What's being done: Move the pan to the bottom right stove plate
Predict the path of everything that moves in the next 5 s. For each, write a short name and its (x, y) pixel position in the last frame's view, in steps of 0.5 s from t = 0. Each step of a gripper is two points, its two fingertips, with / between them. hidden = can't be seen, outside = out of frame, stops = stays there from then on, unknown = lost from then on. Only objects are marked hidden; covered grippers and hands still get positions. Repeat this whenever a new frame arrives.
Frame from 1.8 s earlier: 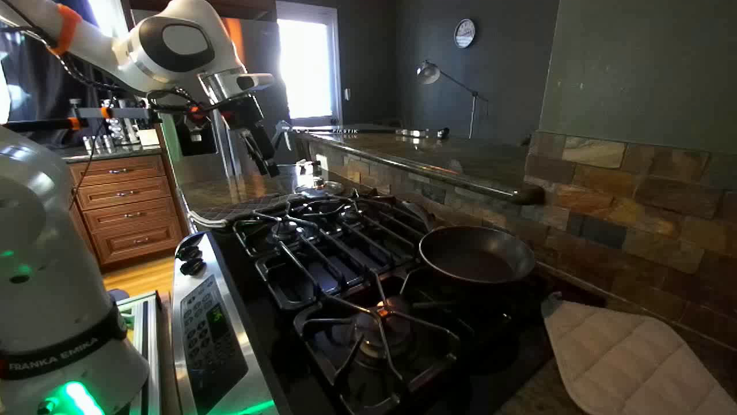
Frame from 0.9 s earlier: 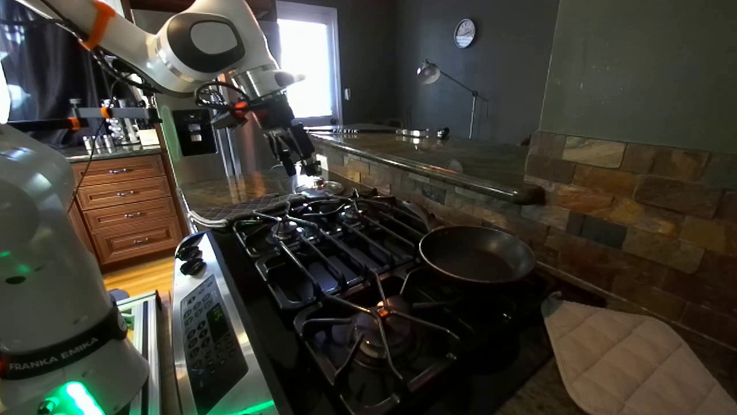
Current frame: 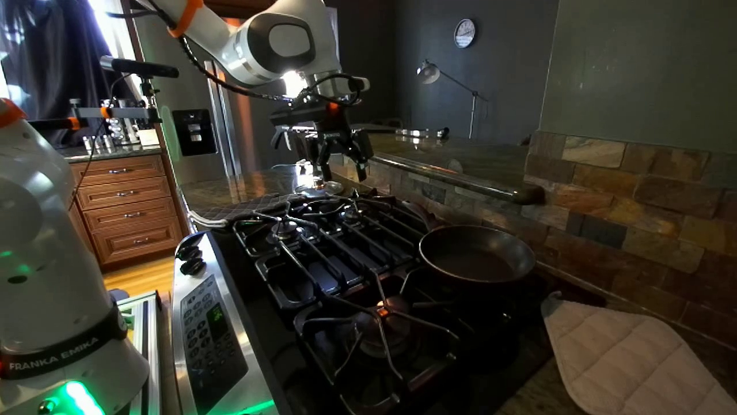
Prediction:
black frying pan: (474, 252) (474, 252) (474, 252) (474, 252) (474, 252) (474, 252) (474, 252) (474, 252) (454, 254) (439, 256) (432, 258)
gripper: (363, 179)/(331, 181) (365, 180)/(333, 181) (381, 181)/(345, 182) (401, 182)/(363, 185) (421, 193)/(382, 196) (433, 200)/(395, 203) (440, 208)/(403, 210) (443, 214)/(409, 216) (434, 220)/(421, 221) stops

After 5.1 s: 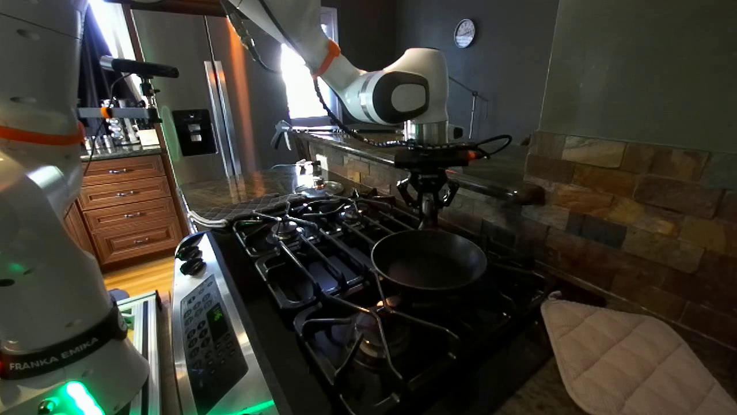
black frying pan: (428, 259) (407, 264) (394, 268) (397, 272) (396, 278) (393, 284) (390, 290) (390, 293) (388, 294) (384, 297) (383, 299)
gripper: (435, 223)/(423, 223) (422, 225)/(410, 225) (409, 226)/(396, 226) (404, 223)/(391, 224) (400, 229)/(387, 230) (393, 235)/(379, 236) (388, 236)/(375, 238) (382, 237)/(369, 240) (376, 239)/(363, 241) (376, 239)/(362, 242) (386, 233)/(354, 239)

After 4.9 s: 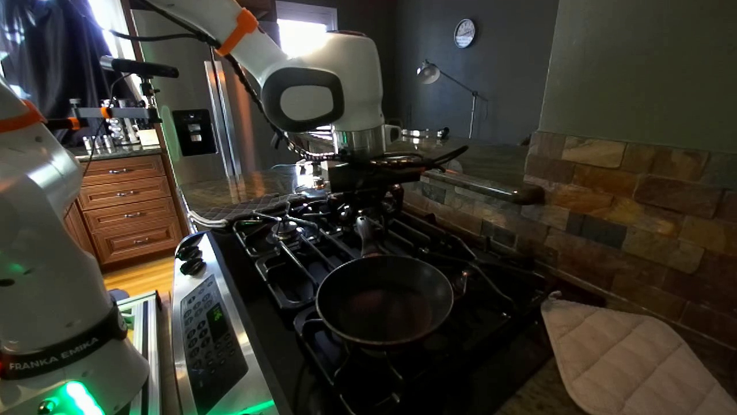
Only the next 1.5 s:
gripper: (384, 234)/(355, 240) (394, 226)/(350, 233) (388, 225)/(340, 226) (379, 206)/(328, 207)

